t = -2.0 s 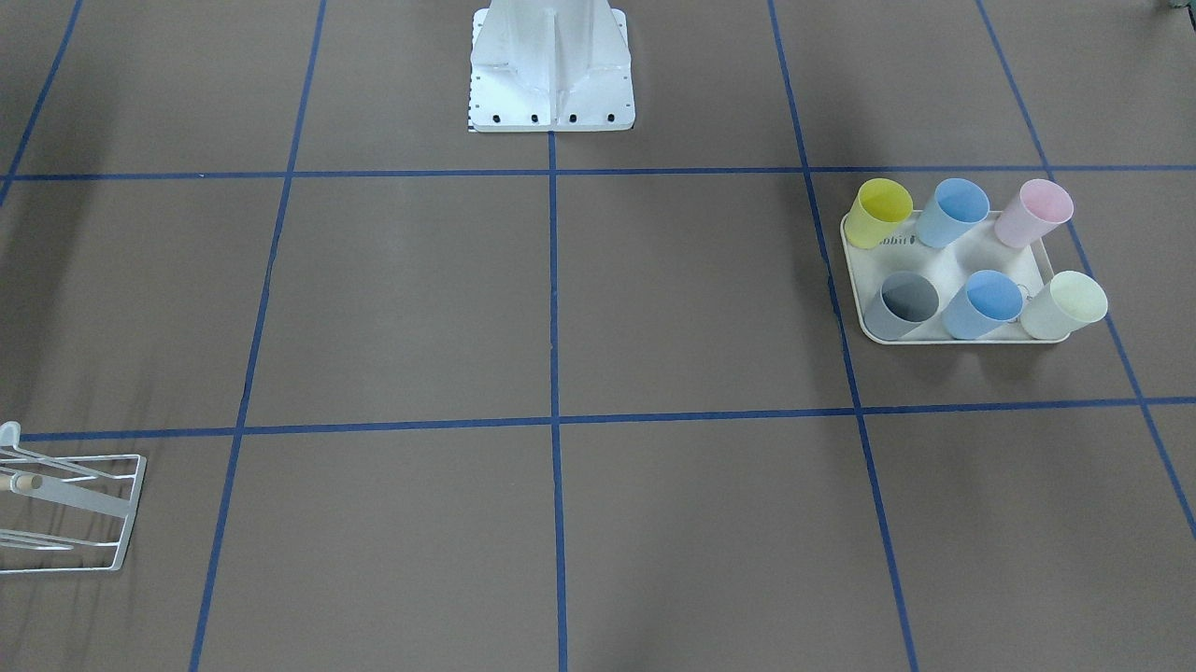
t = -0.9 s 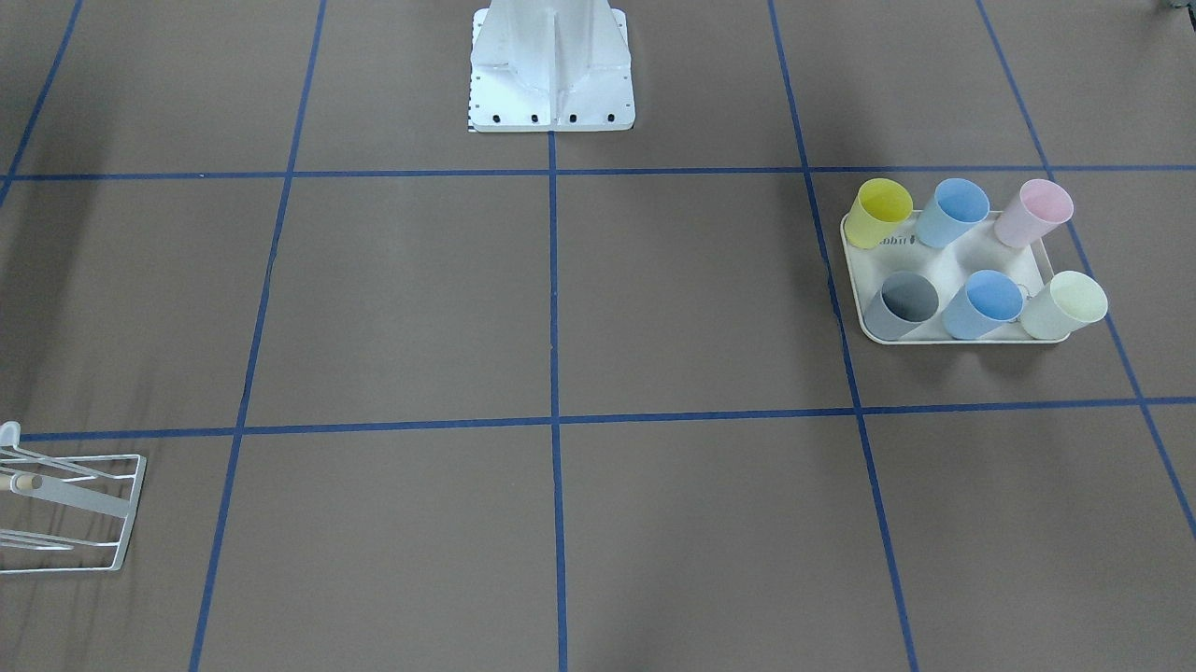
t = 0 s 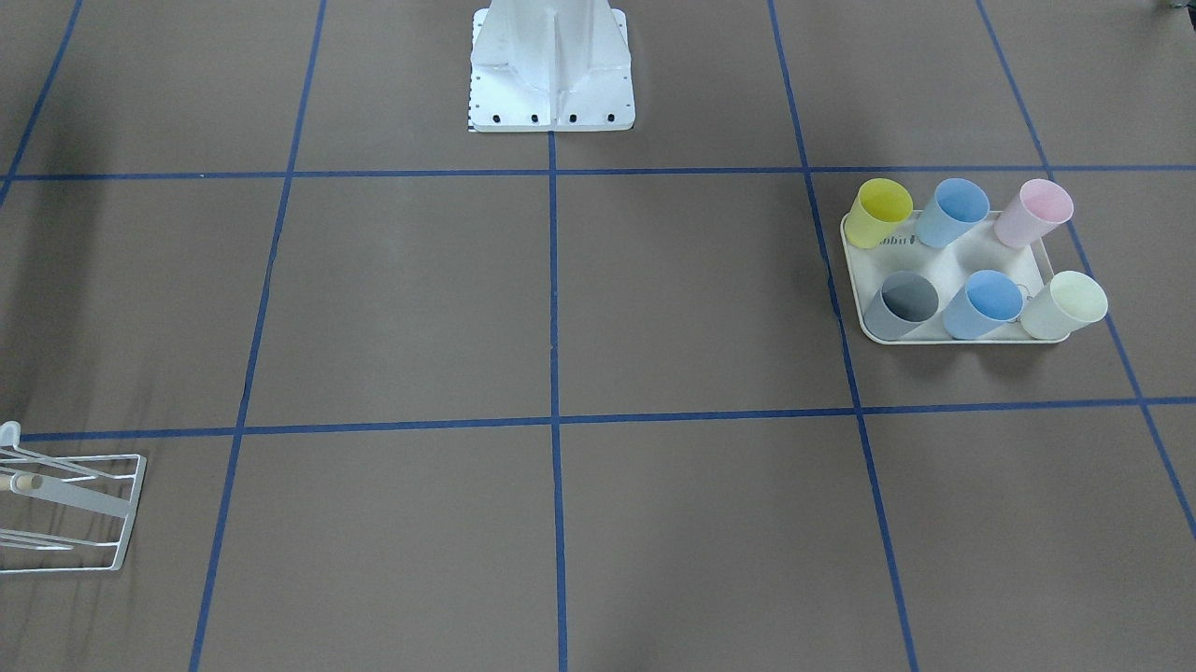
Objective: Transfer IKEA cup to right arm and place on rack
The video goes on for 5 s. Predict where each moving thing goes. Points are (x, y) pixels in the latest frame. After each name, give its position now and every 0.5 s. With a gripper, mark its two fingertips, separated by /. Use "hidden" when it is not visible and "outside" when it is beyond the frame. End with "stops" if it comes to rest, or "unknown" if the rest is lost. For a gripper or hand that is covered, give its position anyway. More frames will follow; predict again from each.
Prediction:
white cup: (1065, 306) (1065, 306) (1065, 306) (1065, 306) (1065, 306) (1065, 306) (1065, 306) (1067, 307) (1070, 309) (1074, 311) (1095, 318)
robot's left gripper: outside outside outside outside/(1183, 296) outside/(1134, 295) (1177, 327)/(1107, 298) (1153, 329)/(1089, 300) (1115, 327)/(1083, 312) (1110, 326)/(1084, 313) (1092, 318)/(1091, 317) (1148, 333)/(1147, 332)
robot's right gripper: outside outside outside outside (110, 223)/(30, 248) (126, 222)/(48, 246) (124, 225)/(46, 247) (122, 227)/(43, 249) (122, 229)/(43, 251) (123, 231)/(43, 252) (137, 238)/(55, 264)

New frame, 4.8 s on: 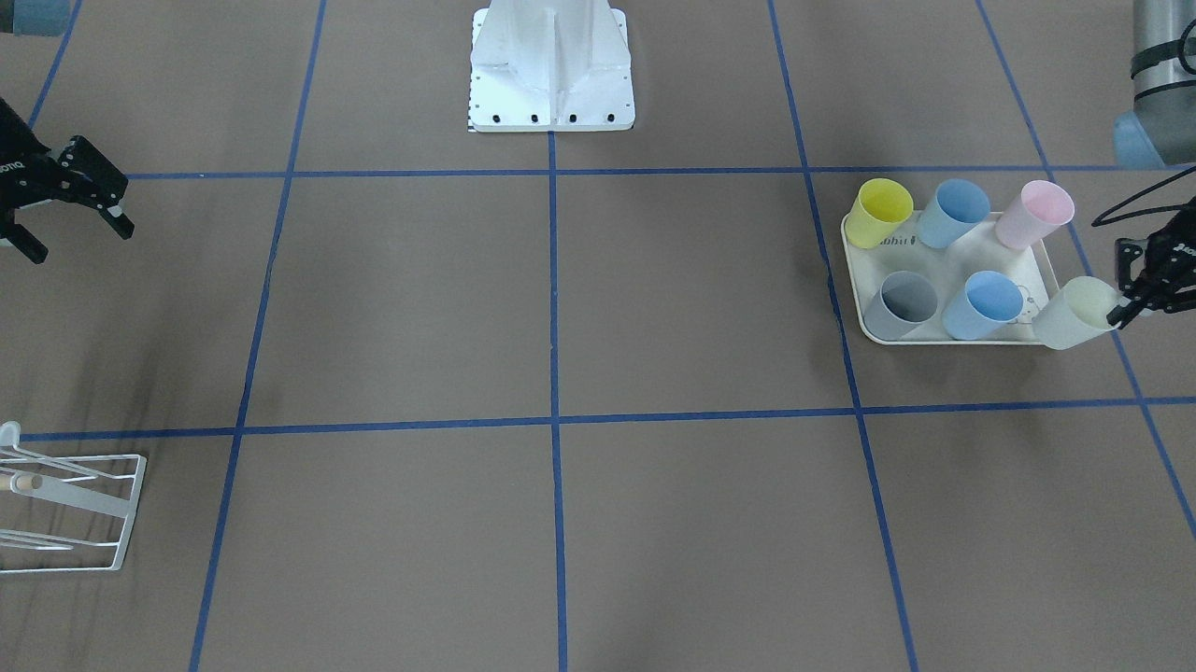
white cup: (1076, 312) (1134, 330) (1040, 270) (920, 207) (789, 194) (659, 181) (564, 170) (550, 165) (536, 161) stops
robot's left gripper: (1115, 324)/(1114, 323) outside/(1194, 339) (1163, 285)/(1162, 284) (951, 208)/(951, 207) (750, 164)/(750, 163) (638, 172)/(638, 172) (601, 175)/(601, 175) (584, 172)/(583, 172) (579, 169)/(578, 168) stops
robot's right gripper: (127, 235)/(46, 258) (168, 247)/(89, 286) (206, 256)/(135, 315) (279, 248)/(213, 318) (346, 254)/(279, 318) (470, 214)/(418, 273) (530, 175)/(491, 232) (538, 167)/(500, 224) stops

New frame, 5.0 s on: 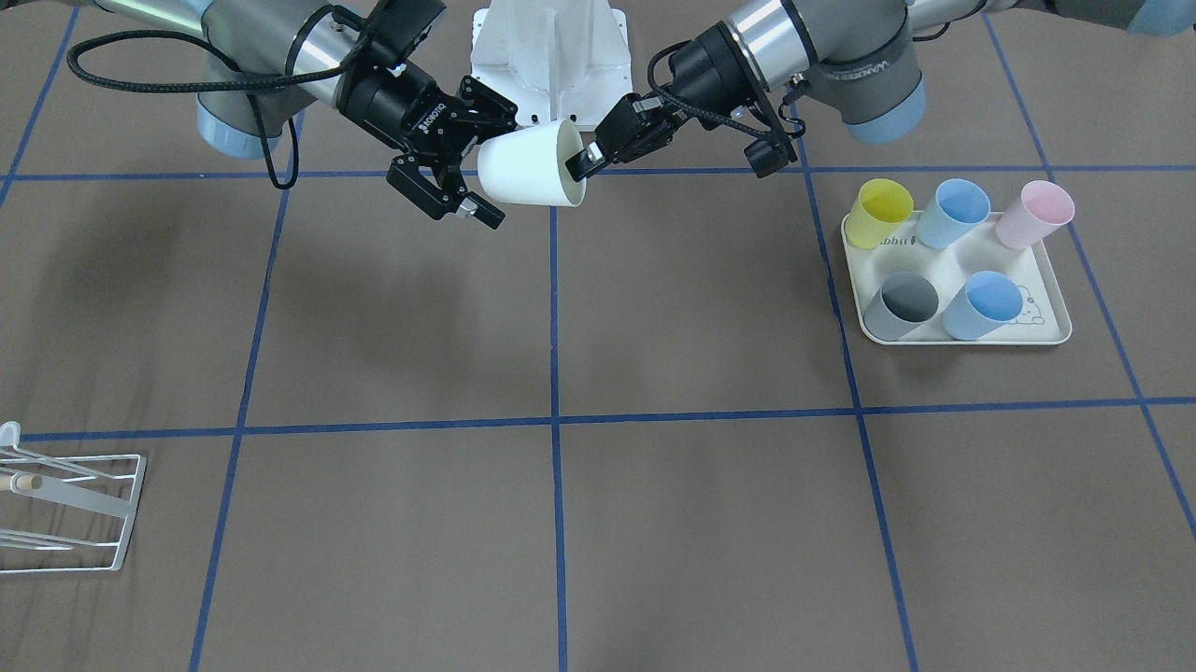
white cup: (533, 164) (534, 168) (535, 171) (536, 174) (532, 176) (521, 185) (449, 260) (406, 306) hidden hidden hidden
robot's left gripper: (574, 172)/(573, 172) (575, 177)/(574, 177) (575, 179)/(575, 179) (575, 179)/(575, 178) (582, 176)/(568, 168) (637, 191)/(604, 165) (711, 232)/(670, 205) (746, 254)/(699, 227) stops
robot's right gripper: (540, 164)/(504, 220) (541, 164)/(505, 219) (540, 168)/(508, 218) (539, 176)/(512, 217) (535, 180)/(509, 220) (525, 187)/(498, 227) (471, 252)/(434, 291) (346, 311)/(292, 344) (110, 359)/(42, 396) outside outside

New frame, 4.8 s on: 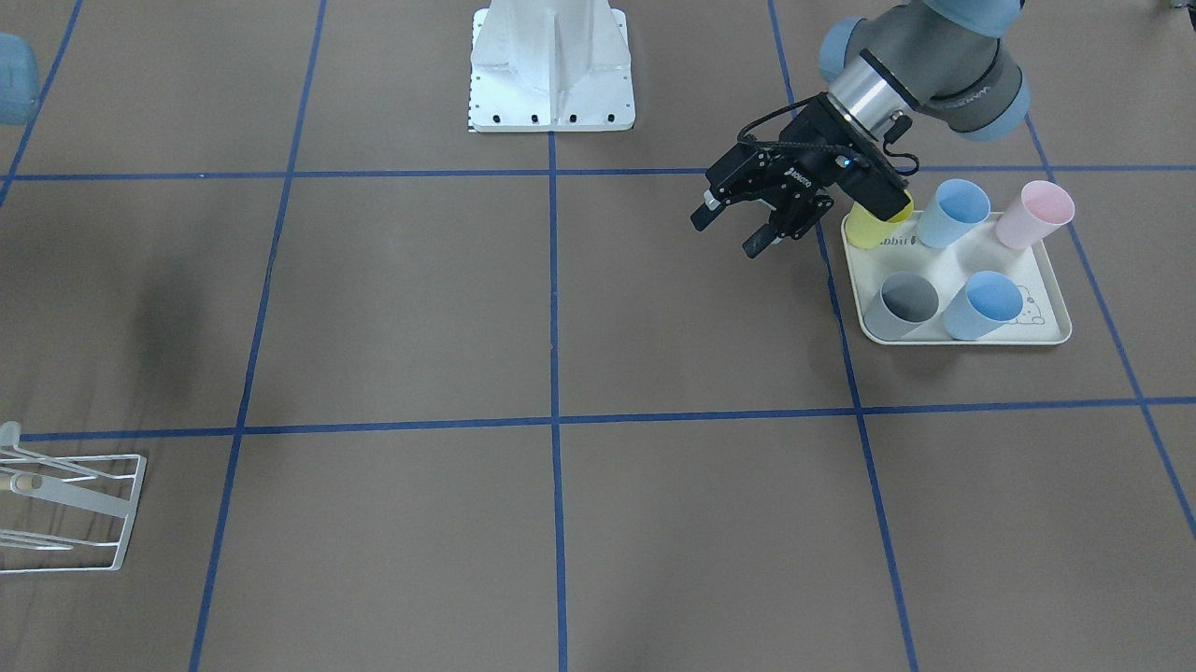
robot's left gripper: (746, 252)/(698, 225) (745, 251)/(698, 224) (747, 251)/(700, 225) (747, 252)/(700, 225) (747, 252)/(700, 225) (748, 252)/(700, 225) (746, 251)/(699, 225) (746, 252)/(699, 226) (747, 252)/(699, 225) (808, 249)/(758, 218) (968, 261)/(906, 231)
robot's right gripper: outside outside outside outside outside outside outside outside outside outside (42, 393)/outside

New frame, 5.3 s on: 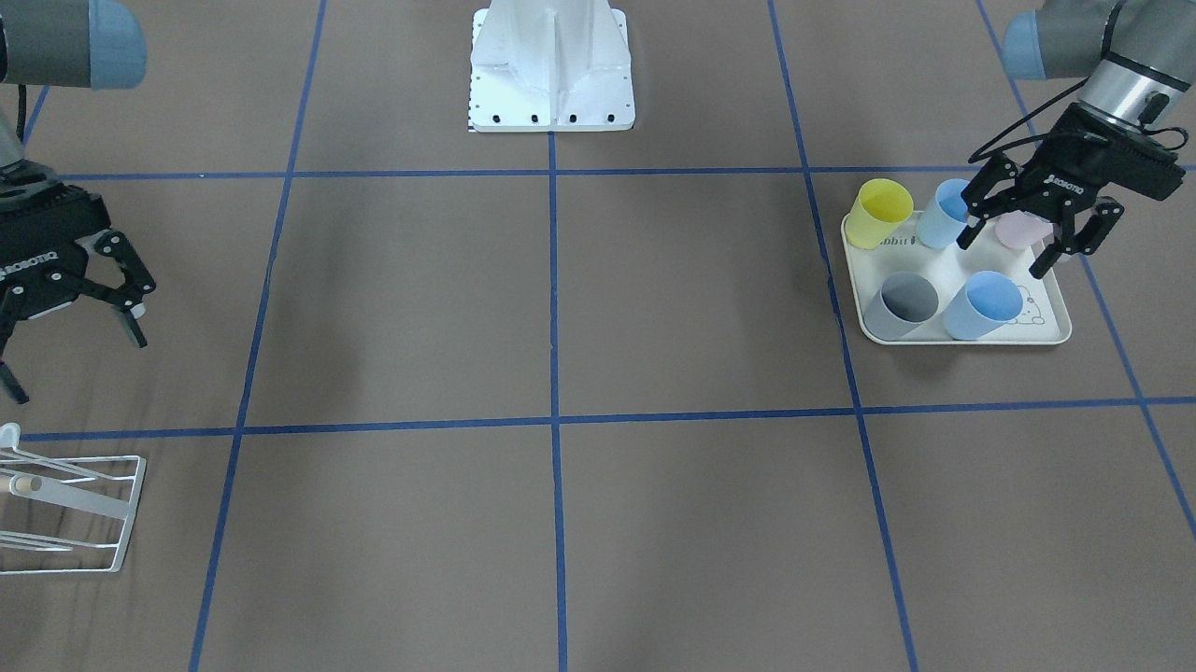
light blue cup: (983, 304) (983, 304) (983, 304) (983, 304) (983, 304) (985, 303) (996, 296) (1007, 289) (961, 246) (877, 180) (794, 135)
robot's left gripper: (1032, 275)/(964, 248) (1081, 321)/(1012, 300) (1088, 328)/(1021, 308) (1078, 324)/(1013, 303) (1046, 324)/(1003, 308) (1030, 321)/(1006, 312) (1017, 316)/(1016, 316) (1027, 304)/(1026, 303) (1067, 270)/(1065, 270) (996, 197)/(995, 196) (786, 139)/(786, 139)
robot's right gripper: (134, 349)/(25, 401) (245, 313)/(152, 358) (256, 309)/(165, 355) (257, 308)/(168, 354) (257, 309)/(168, 354) (256, 310)/(167, 355) (257, 309)/(168, 354) (262, 308)/(174, 353) (296, 301)/(214, 351) (355, 278)/(286, 334) (452, 236)/(395, 290)

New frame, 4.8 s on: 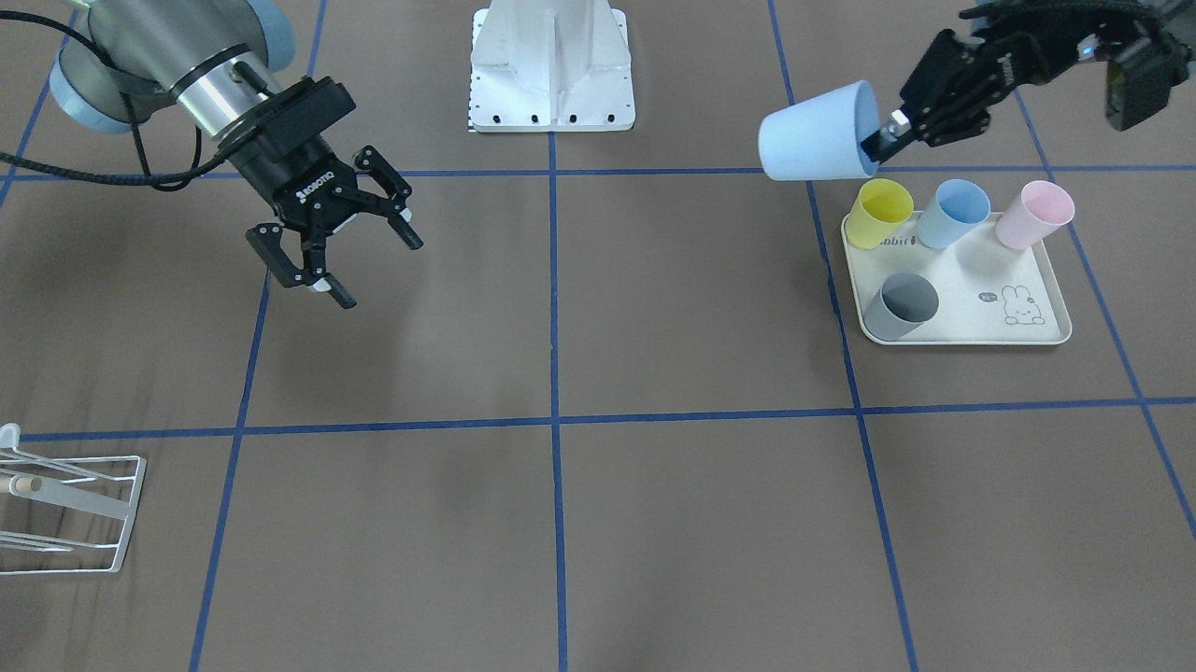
light blue cup: (820, 134) (739, 137) (658, 140) (577, 143) (562, 147) (559, 152) (557, 157) (556, 156) (534, 171) (468, 223) (404, 273)
robot's left gripper: (860, 152)/(860, 151) (682, 132)/(681, 132) (632, 158)/(632, 157) (612, 159)/(612, 159) (605, 159)/(605, 159) (600, 170)/(600, 169) (600, 170)/(599, 170) (599, 168)/(598, 167) (637, 182)/(612, 156) (744, 216)/(709, 181) (841, 261)/(787, 228)
robot's right gripper: (418, 250)/(358, 304) (508, 198)/(459, 251) (541, 162)/(499, 214) (551, 151)/(512, 201) (556, 147)/(518, 197) (557, 146)/(519, 196) (560, 149)/(528, 192) (561, 157)/(533, 193) (558, 160)/(529, 195) (508, 188)/(475, 222) (404, 266)/(360, 295)

